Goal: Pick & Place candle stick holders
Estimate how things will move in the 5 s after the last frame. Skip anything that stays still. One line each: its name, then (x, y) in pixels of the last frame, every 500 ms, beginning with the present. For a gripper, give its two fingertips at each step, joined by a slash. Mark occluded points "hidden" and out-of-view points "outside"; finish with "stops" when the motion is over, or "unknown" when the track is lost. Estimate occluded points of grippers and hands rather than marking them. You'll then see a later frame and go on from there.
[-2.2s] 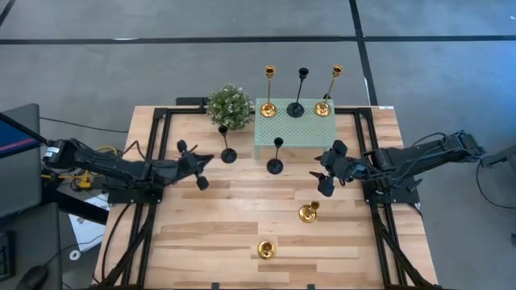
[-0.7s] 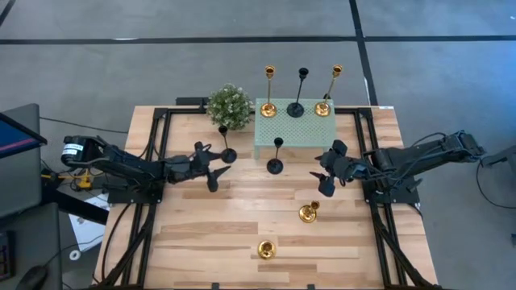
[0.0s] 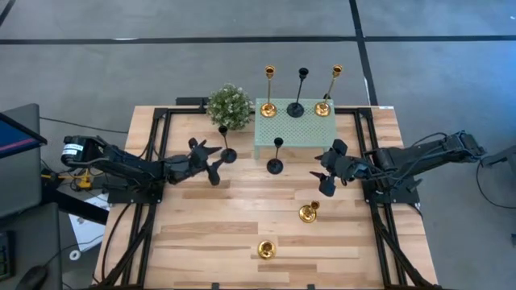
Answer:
black candlestick holder: (227, 148) (227, 148) (227, 148) (228, 150) (228, 150) (237, 142) (256, 129) (275, 116) (282, 113) stops
robot's left gripper: (222, 147)/(227, 156) (222, 137)/(228, 144) (227, 133)/(232, 140) (233, 138)/(234, 139) (232, 142)/(232, 143) (239, 127)/(239, 128) (265, 101)/(266, 102) (284, 101)/(284, 101) (289, 102)/(290, 102) stops

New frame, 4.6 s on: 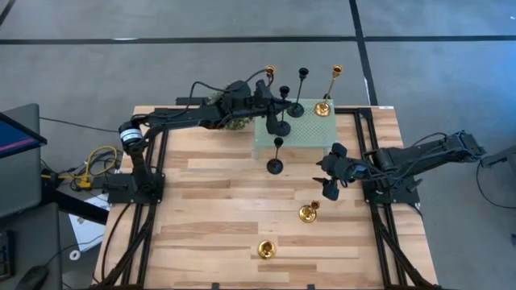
robot's left gripper: (291, 104)/(291, 104) (291, 104)/(291, 104) (293, 104)/(293, 104) (292, 102)/(293, 106) (288, 98)/(292, 108) (278, 95)/(282, 107) (249, 118)/(250, 127) (229, 159)/(229, 159) (227, 178)/(227, 178) stops
robot's right gripper: (313, 178)/(316, 165) (313, 178)/(316, 165) (313, 178)/(316, 165) (313, 178)/(316, 165) (313, 178)/(317, 165) (313, 178)/(317, 165) (313, 178)/(316, 165) (302, 176)/(305, 162) (281, 168)/(287, 155) (275, 156)/(282, 144) (273, 156)/(280, 145)

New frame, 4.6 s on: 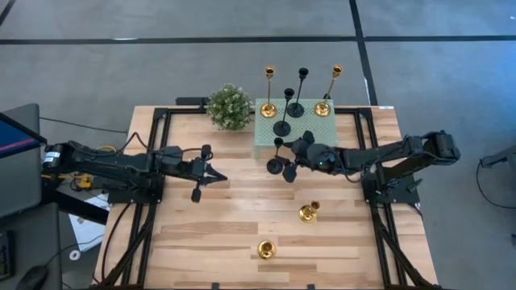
black candlestick holder: (276, 159) (275, 159) (275, 160) (275, 160) (294, 167) (311, 143) (311, 131) (310, 120) (310, 113) stops
robot's right gripper: (274, 156)/(281, 145) (272, 158)/(278, 147) (268, 157)/(273, 148) (272, 153)/(272, 153) (293, 156)/(293, 156) (311, 131)/(311, 131) (307, 112)/(307, 112) (307, 102)/(307, 102) (308, 100)/(308, 100) (308, 104)/(309, 102) (308, 110)/(313, 104)

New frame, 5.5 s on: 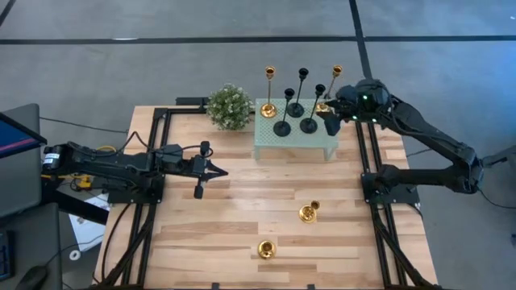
robot's right gripper: (316, 113)/(324, 104) (334, 132)/(340, 124) (339, 167)/(342, 158) (331, 182)/(335, 173) (328, 196)/(331, 185) (328, 206)/(332, 195) (330, 205)/(332, 192) (329, 194)/(330, 180) (326, 200)/(325, 185) (325, 199)/(325, 186) (326, 203)/(326, 191)

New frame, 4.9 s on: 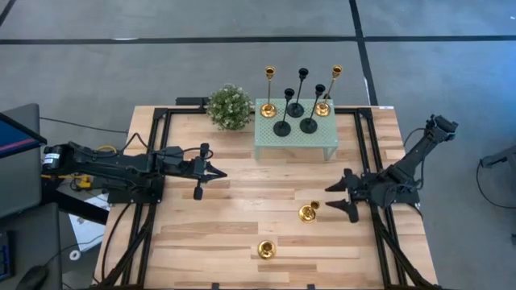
short gold candlestick holder: (309, 212) (309, 212) (309, 212) (309, 211) (308, 209) (309, 202) (316, 173) (321, 146) (323, 139) (325, 133) (327, 127)
robot's right gripper: (325, 203)/(325, 190) (321, 209)/(321, 196) (311, 211)/(312, 198) (308, 212)/(308, 204) (308, 209)/(308, 208) (308, 200)/(308, 200) (316, 169)/(316, 169) (321, 139)/(321, 139) (327, 124)/(327, 124) (326, 122)/(326, 122) (324, 126)/(328, 123)

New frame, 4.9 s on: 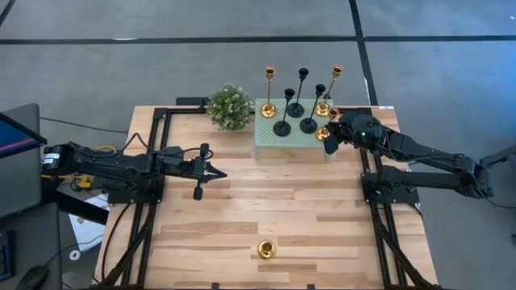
robot's left gripper: (227, 175)/(227, 175) (227, 175)/(227, 175) (227, 177)/(227, 177) (230, 185)/(230, 186) (238, 201)/(238, 201) (241, 207)/(239, 210) (255, 224)/(247, 234) (266, 235)/(257, 246) (267, 243)/(260, 252) (271, 247)/(264, 254) (268, 250)/(267, 251)
robot's right gripper: (324, 125)/(327, 123) (326, 133)/(334, 127) (326, 156)/(331, 151) (322, 169)/(324, 165) (318, 177)/(320, 172) (319, 172)/(322, 167) (318, 174)/(321, 169) (317, 178)/(320, 174) stops

